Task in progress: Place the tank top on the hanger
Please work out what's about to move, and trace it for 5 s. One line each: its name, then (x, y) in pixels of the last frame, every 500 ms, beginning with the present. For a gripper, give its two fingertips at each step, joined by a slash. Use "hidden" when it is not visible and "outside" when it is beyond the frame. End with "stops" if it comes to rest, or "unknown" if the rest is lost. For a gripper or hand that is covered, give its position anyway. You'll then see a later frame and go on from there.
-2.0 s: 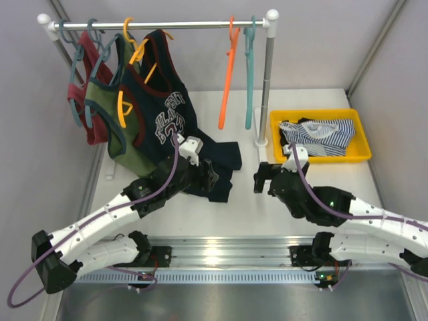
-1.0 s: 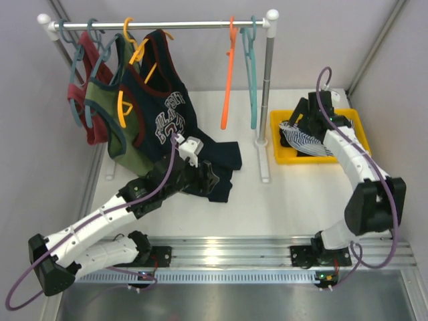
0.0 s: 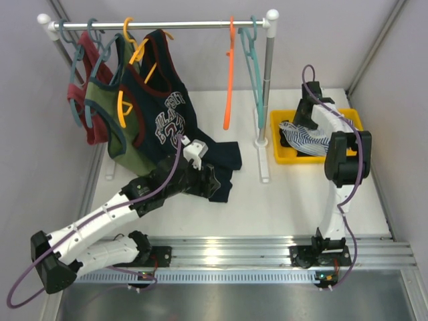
blue and white striped tank top: (320, 136) (320, 136) (320, 136) (321, 129) (324, 113) (338, 111) (336, 146) (302, 180) (273, 186) (264, 189) (268, 195)
robot's left gripper: (203, 177)/(219, 184) (205, 179)/(221, 187) (206, 178)/(222, 186) (207, 177)/(222, 185) (207, 177)/(222, 185) (206, 175)/(221, 183) (206, 175)/(222, 182) (213, 190)/(226, 194) (198, 175)/(212, 179) (203, 179)/(215, 186) (203, 175)/(212, 179)
robot's right gripper: (299, 126)/(308, 129) (300, 126)/(310, 128) (304, 129)/(305, 129) (317, 100)/(317, 100) (342, 66)/(343, 66) (382, 50)/(383, 50) (364, 80)/(364, 80) (282, 140)/(282, 140) (247, 140)/(247, 140) (259, 145)/(259, 145) (273, 162)/(273, 162)

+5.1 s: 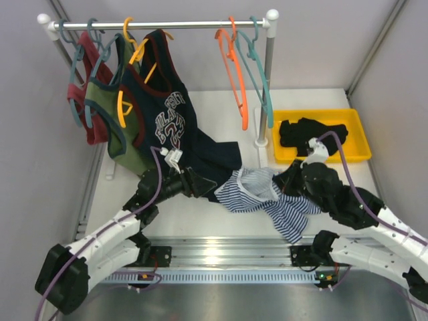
blue and white striped tank top: (269, 197) (267, 199) (267, 199) (267, 198) (266, 194) (253, 173) (247, 176) (245, 196) stops
robot's left gripper: (207, 180)/(216, 183) (223, 175)/(232, 175) (237, 172)/(243, 172) (246, 176)/(247, 176) (226, 159)/(226, 159) (202, 124)/(202, 124) (203, 116)/(203, 116) (213, 191)/(213, 191) (208, 198)/(215, 199) (199, 174)/(211, 176) (184, 87)/(207, 89)
robot's right gripper: (274, 177)/(274, 178) (277, 219)/(278, 219) (275, 220)/(276, 220) (276, 218)/(276, 218) (281, 183)/(281, 183) (304, 127)/(304, 128) (308, 117)/(309, 117) (267, 186)/(268, 186) (254, 197)/(262, 198) (266, 197)/(276, 199) (266, 190)/(277, 192)

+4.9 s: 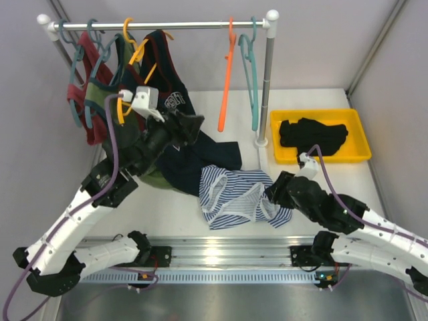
orange plastic hanger: (228, 70) (229, 70) (227, 60) (225, 60) (222, 68) (224, 68) (221, 65) (216, 58) (208, 71) (194, 89) (187, 142)
robot's left gripper: (186, 114)/(204, 116) (214, 64)/(241, 69) (217, 72)/(235, 77) (215, 75)/(231, 79) (211, 76)/(225, 79) (212, 76)/(220, 79) (212, 75)/(215, 76) (205, 68)/(209, 69) (197, 79)/(201, 80) (180, 98)/(184, 99) (171, 149)/(174, 151)

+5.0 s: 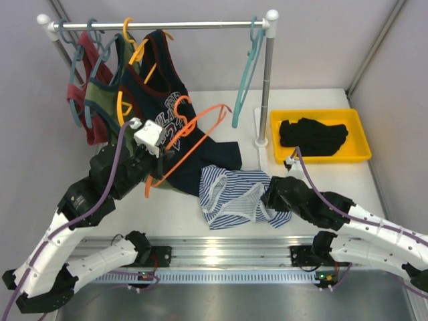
orange plastic hanger: (187, 142) (205, 174) (213, 188) (216, 192) (216, 197) (216, 197) (216, 197) (218, 197) (223, 196) (228, 198) (239, 194)
robot's left gripper: (171, 149)/(174, 151) (187, 177)/(189, 180) (196, 188)/(198, 190) (201, 190)/(203, 192) (201, 196)/(203, 198) (201, 196)/(203, 199) (202, 197)/(203, 199) (203, 196)/(204, 198) (209, 194)/(210, 196) (213, 197)/(214, 200) (221, 194)/(222, 197)
robot's right gripper: (262, 197)/(272, 198) (265, 205)/(270, 206) (278, 213)/(281, 214) (275, 198)/(279, 199) (266, 198)/(272, 198) (265, 199)/(270, 198) (270, 200)/(271, 200) (274, 198)/(274, 198) (275, 193)/(275, 193) (276, 187)/(277, 187) (276, 181)/(277, 181)

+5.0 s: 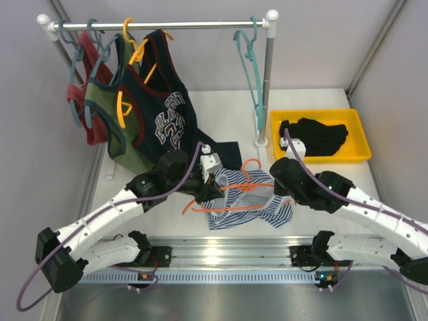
orange plastic hanger: (240, 194) (250, 191) (253, 191) (254, 192) (255, 194) (256, 193) (258, 193) stops
robot's left gripper: (224, 193)/(225, 195) (239, 191)/(240, 193) (244, 190)/(245, 192) (247, 190)/(248, 192) (248, 191)/(250, 193) (247, 177)/(254, 185) (229, 160)/(241, 166) (219, 181)/(228, 185) (222, 195)/(231, 198) (229, 194)/(237, 197) (228, 185)/(228, 185)
robot's right gripper: (276, 181)/(277, 181) (279, 177)/(279, 177) (278, 174)/(287, 174) (263, 173)/(272, 172) (265, 175)/(268, 175) (268, 175)/(270, 175) (270, 176)/(272, 176) stops

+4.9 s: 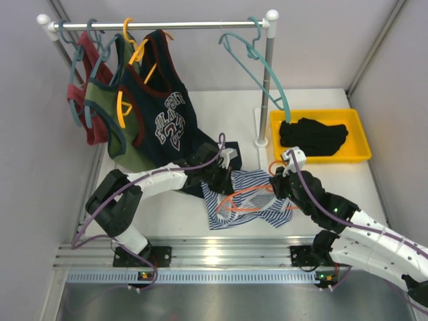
blue and white striped tank top: (245, 197) (244, 196) (244, 195) (245, 196) (244, 193) (244, 192) (242, 192) (241, 191) (241, 190) (241, 189) (242, 192)
orange plastic hanger: (259, 195) (262, 193) (267, 191) (270, 190) (266, 187) (262, 183) (254, 181) (245, 179) (238, 177) (237, 165) (239, 168)
robot's left gripper: (234, 194)/(234, 194) (217, 171)/(217, 171) (217, 168)/(217, 168) (217, 173)/(217, 173) (220, 165)/(220, 165) (220, 160)/(220, 160) (219, 159)/(219, 159) (218, 158)/(218, 158) (215, 154)/(215, 154) (209, 135)/(220, 138) (204, 132)/(214, 144)
robot's right gripper: (270, 178)/(272, 178) (275, 177)/(277, 176) (282, 176)/(284, 175) (286, 174)/(288, 174) (278, 171)/(280, 171) (273, 169)/(275, 169) (266, 167)/(268, 167) (257, 163)/(259, 162) (246, 160)/(248, 160) (247, 148)/(250, 148) (250, 150)/(252, 149)

